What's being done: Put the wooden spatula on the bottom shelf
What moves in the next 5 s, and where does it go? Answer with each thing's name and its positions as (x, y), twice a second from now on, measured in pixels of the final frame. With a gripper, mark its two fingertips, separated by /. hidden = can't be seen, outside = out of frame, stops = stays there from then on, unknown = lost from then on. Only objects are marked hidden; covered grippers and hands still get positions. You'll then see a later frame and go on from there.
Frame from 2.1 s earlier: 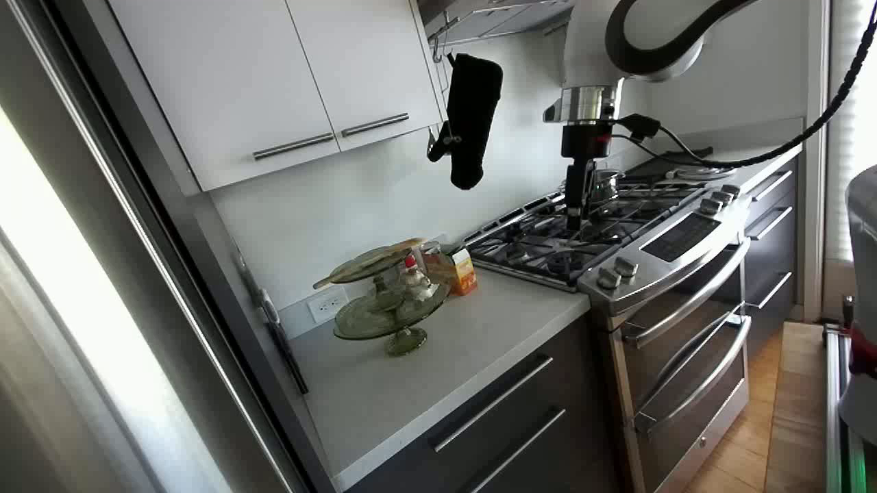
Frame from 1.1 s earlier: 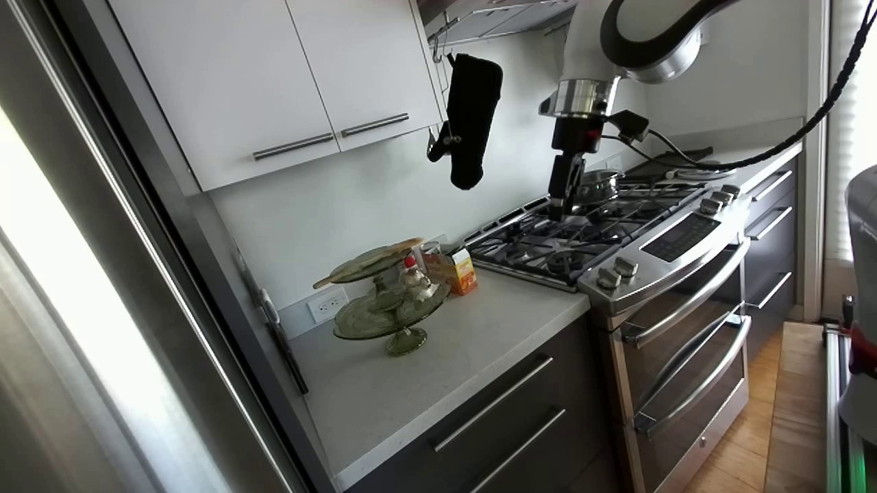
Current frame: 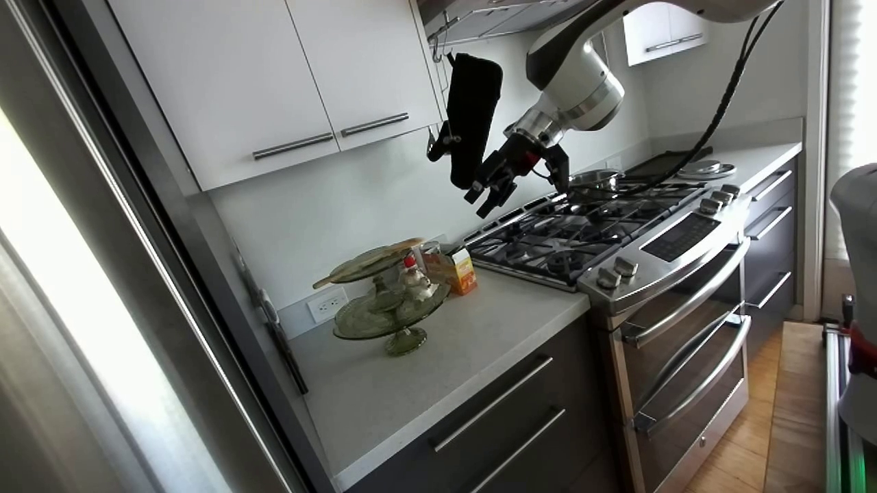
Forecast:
wooden spatula: (370, 262) (370, 262) (370, 262) (370, 262) (370, 262) (370, 262) (370, 261) (372, 256) (373, 249) (371, 237) (372, 229)
gripper: (479, 217)/(469, 204) (476, 215)/(463, 198) (461, 223)/(445, 201) (440, 237)/(422, 213) (432, 245)/(416, 220) (423, 250)/(409, 222) (414, 247)/(405, 224) (410, 241)/(405, 229) (407, 229)/(406, 226) (406, 216)/(405, 214) (406, 212)/(406, 209)

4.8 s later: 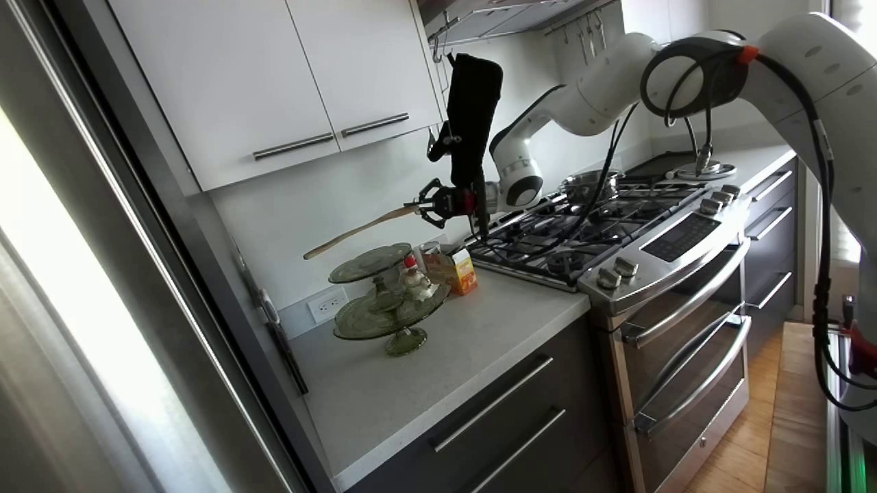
wooden spatula: (367, 227) (379, 231) (397, 250) (403, 256) (395, 270) (395, 289) (397, 300) (397, 305) stops
gripper: (404, 211)/(404, 208) (419, 215)/(418, 212) (441, 229)/(440, 226) (445, 233)/(444, 230) (438, 247)/(437, 244) (434, 270)/(434, 267) (444, 276)/(444, 273) (444, 277)/(444, 274) (437, 290)/(437, 287) (439, 286)/(438, 284) (440, 295)/(437, 281)

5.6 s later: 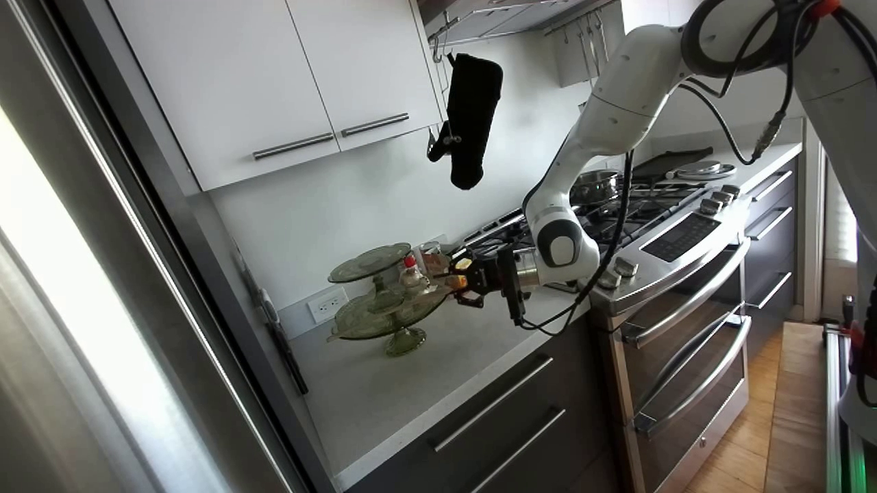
gripper: (437, 295)/(433, 279) (440, 289)/(436, 275) (443, 294)/(436, 280) (450, 296)/(438, 276) (455, 292)/(439, 269) (463, 297)/(442, 269) (479, 297)/(454, 273) (509, 298)/(477, 284) (553, 315)/(521, 314) (570, 284)/(541, 289) (573, 262)/(545, 266)

